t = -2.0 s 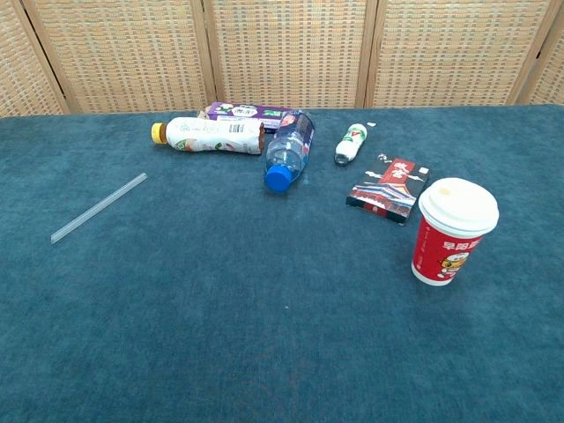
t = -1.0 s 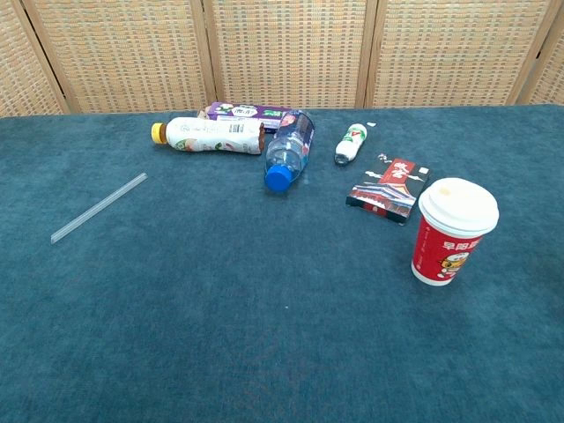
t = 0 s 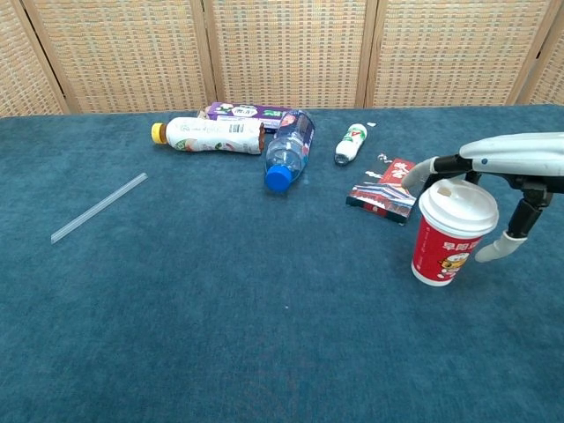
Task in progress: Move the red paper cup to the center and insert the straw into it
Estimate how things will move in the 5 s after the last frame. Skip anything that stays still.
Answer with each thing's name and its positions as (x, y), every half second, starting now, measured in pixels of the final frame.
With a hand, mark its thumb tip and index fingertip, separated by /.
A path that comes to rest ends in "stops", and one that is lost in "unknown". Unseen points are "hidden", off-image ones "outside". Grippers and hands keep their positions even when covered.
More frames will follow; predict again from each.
red paper cup with white lid: (450, 232) (422, 219) (320, 187) (212, 205) (208, 241) (211, 257) stops
left robot hand: outside outside outside outside outside outside outside outside outside (41, 127)/(95, 113) (99, 133)/(144, 129)
right robot hand: (477, 258)/(403, 185) (438, 242)/(388, 193) (335, 210)/(282, 158) (223, 227)/(176, 167) (216, 261)/(169, 195) (253, 250)/(185, 173) (351, 190)/(272, 110) (476, 147)/(399, 59) outside outside outside

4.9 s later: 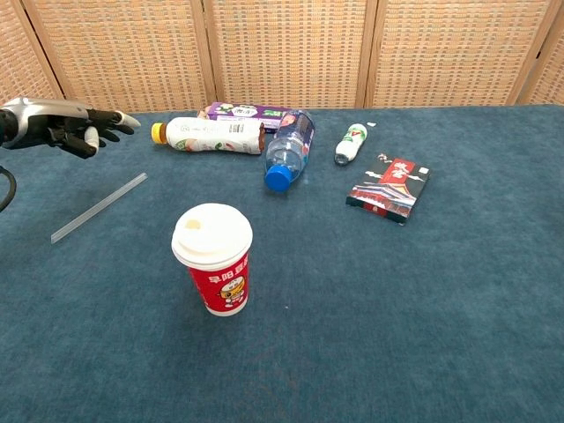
clear plastic straw: (99, 208) (99, 208) (100, 208) (121, 223) (133, 230) (133, 229) (127, 223) (124, 208) (130, 202) stops
left robot hand: (92, 129)/(139, 125) (119, 145)/(159, 141) (130, 160)/(168, 157) (143, 178)/(192, 177) (148, 195)/(207, 195) (122, 217)/(189, 215) (65, 225)/(134, 221) (26, 191)/(89, 187) (21, 157)/(70, 140) (70, 161)/(98, 152) (119, 203)/(149, 176)

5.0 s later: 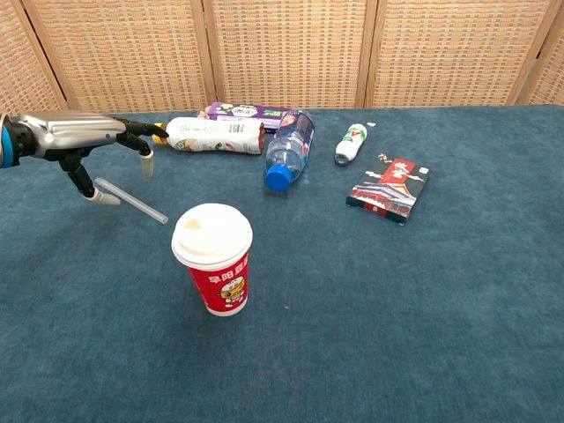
clear plastic straw: (131, 201) (131, 201) (131, 201) (131, 201) (127, 202) (123, 201) (132, 157) (159, 81) (149, 50) (153, 87) (171, 104)
left robot hand: (119, 203)/(149, 176) (126, 220)/(149, 198) (137, 219)/(153, 204) (144, 216)/(156, 207) (148, 220)/(155, 212) (149, 219)/(152, 212) (159, 166)/(159, 158) (173, 48)/(168, 39) (143, 1)/(142, 0) (152, 5)/(149, 0) (167, 22)/(165, 13)

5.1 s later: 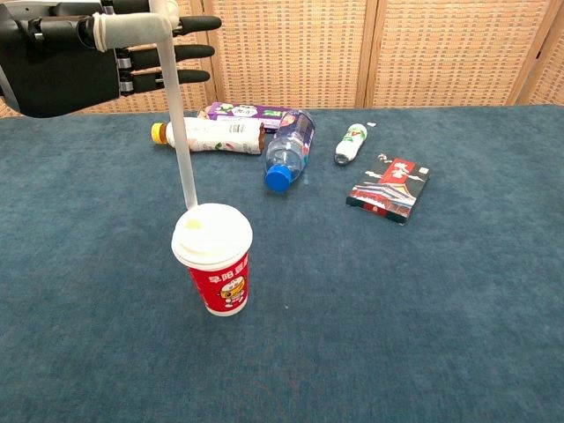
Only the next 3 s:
clear plastic straw: (175, 107) (187, 122) (185, 125) (186, 132) (188, 153) (199, 201) (196, 218)
left robot hand: (170, 26)/(169, 16) (187, 56)/(184, 44) (185, 59)/(183, 48) (187, 67)/(185, 56) (189, 91)/(187, 79) (206, 147)/(200, 135) (196, 160)/(230, 131)

